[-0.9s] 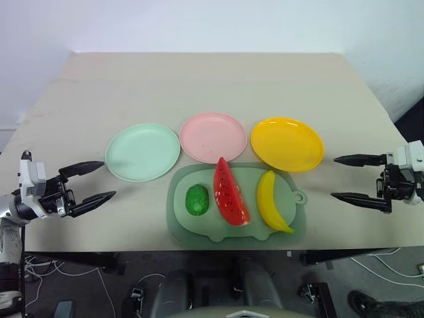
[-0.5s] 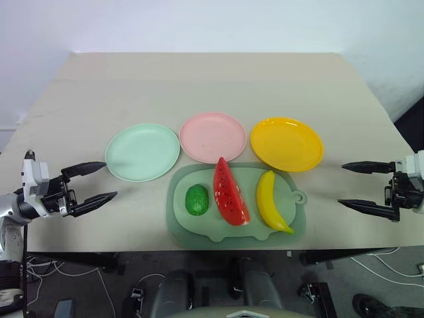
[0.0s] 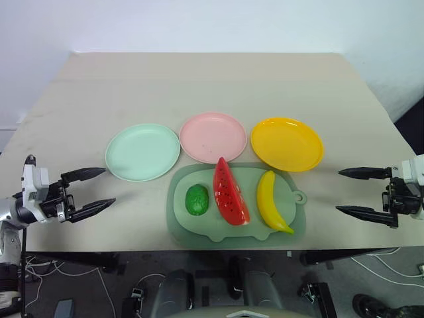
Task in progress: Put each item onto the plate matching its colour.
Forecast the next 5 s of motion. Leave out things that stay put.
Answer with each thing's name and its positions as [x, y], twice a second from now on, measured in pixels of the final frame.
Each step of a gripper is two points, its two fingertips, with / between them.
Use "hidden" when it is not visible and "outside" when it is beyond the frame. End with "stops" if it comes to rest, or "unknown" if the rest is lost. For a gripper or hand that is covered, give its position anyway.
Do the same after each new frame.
yellow banana: [269, 203] [269, 203] [269, 203] [269, 199] [268, 191] [278, 152] [284, 147] stops
red watermelon slice: [229, 194] [229, 194] [229, 194] [229, 194] [229, 194] [229, 194] [229, 194] [229, 196] [230, 199] [229, 195] [227, 163]
left gripper: [106, 170]/[116, 199] [113, 182]/[122, 213] [136, 185]/[144, 217] [143, 182]/[151, 214] [145, 181]/[154, 212] [147, 180]/[156, 210] stops
right gripper: [338, 172]/[335, 207] [324, 166]/[319, 199] [274, 188]/[262, 213] [273, 193]/[260, 211] [278, 193]/[264, 209] [284, 154]/[272, 167] [275, 123]/[259, 137] [249, 145]/[233, 161] [235, 172]/[220, 187] [226, 183]/[211, 196] [225, 153]/[211, 164]

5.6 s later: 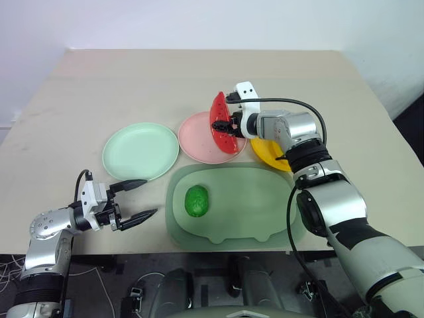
green avocado: [197, 200] [197, 200] [197, 200] [197, 200] [197, 200] [196, 200] [191, 191] [168, 154] [147, 145] [148, 147] [150, 146]
left gripper: [148, 181]/[158, 209] [152, 178]/[161, 208] [160, 177]/[167, 207] [177, 167]/[186, 193] [202, 176]/[220, 189] [200, 193]/[216, 201] [197, 184]/[212, 191] [173, 146]/[188, 151] [153, 137]/[166, 143] [140, 127]/[159, 139] [127, 112]/[151, 129]
right gripper: [224, 118]/[211, 125] [239, 106]/[222, 115] [299, 150]/[291, 176] [304, 158]/[297, 187] [301, 171]/[297, 207] [295, 178]/[291, 215] [287, 179]/[283, 217] [282, 174]/[278, 211] [276, 168]/[272, 205] [275, 165]/[271, 201] [278, 162]/[272, 198]

